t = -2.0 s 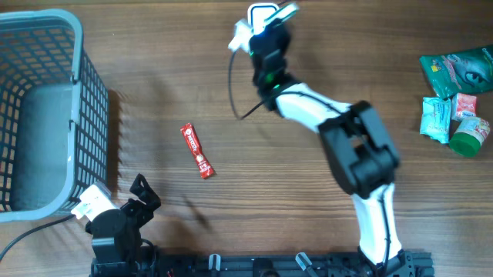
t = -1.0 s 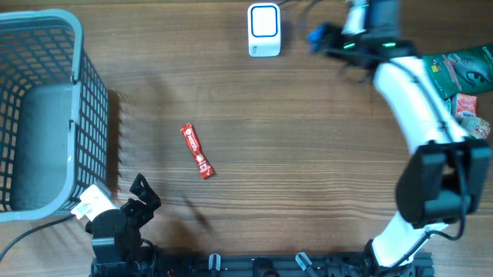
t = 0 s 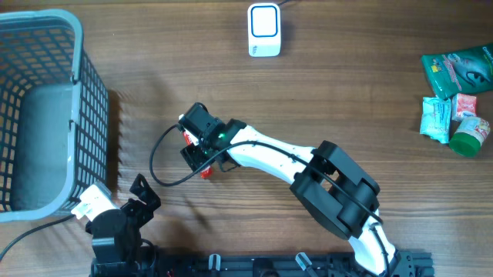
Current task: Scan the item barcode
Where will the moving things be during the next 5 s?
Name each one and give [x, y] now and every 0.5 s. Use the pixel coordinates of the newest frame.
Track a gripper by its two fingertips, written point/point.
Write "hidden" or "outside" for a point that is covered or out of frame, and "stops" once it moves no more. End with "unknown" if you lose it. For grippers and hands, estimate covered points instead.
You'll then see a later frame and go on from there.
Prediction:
red coffee stick sachet: [197, 151] [196, 150] [260, 124] [290, 117] [297, 88] [275, 26] [274, 25] [317, 48] [380, 72] [380, 72] [404, 74]
right gripper: [191, 156]/[205, 150] [194, 153]/[201, 150] [257, 126]/[259, 122] [288, 117]/[288, 113] [299, 89]/[297, 85] [272, 29]/[270, 25] [272, 28]/[270, 23] [318, 50]/[315, 46] [382, 72]/[374, 70] [379, 73]/[364, 74] [390, 63]/[372, 53]

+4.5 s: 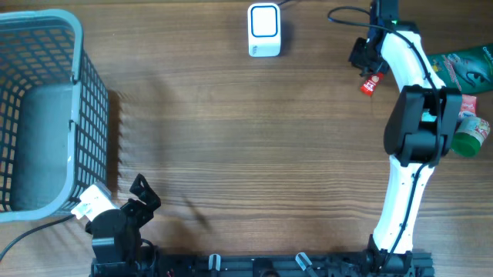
red coffee stick sachet: [380, 72] [404, 74] [428, 76] stops
right gripper: [379, 73]/[364, 74] [390, 63]/[372, 53] [401, 54]/[380, 32] [409, 106]/[399, 67] [436, 171]/[442, 115] [446, 163]/[473, 171] [398, 135]/[430, 144] [382, 132]/[412, 142] [375, 135]/[415, 144] stops

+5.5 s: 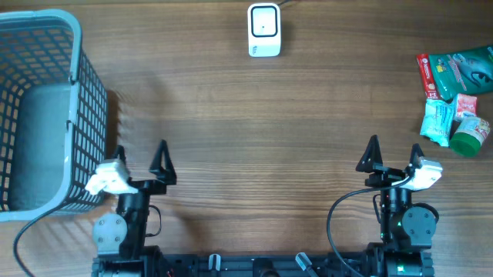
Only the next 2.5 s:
left gripper: [120, 145]/[163, 140] [130, 145]/[176, 146] stops

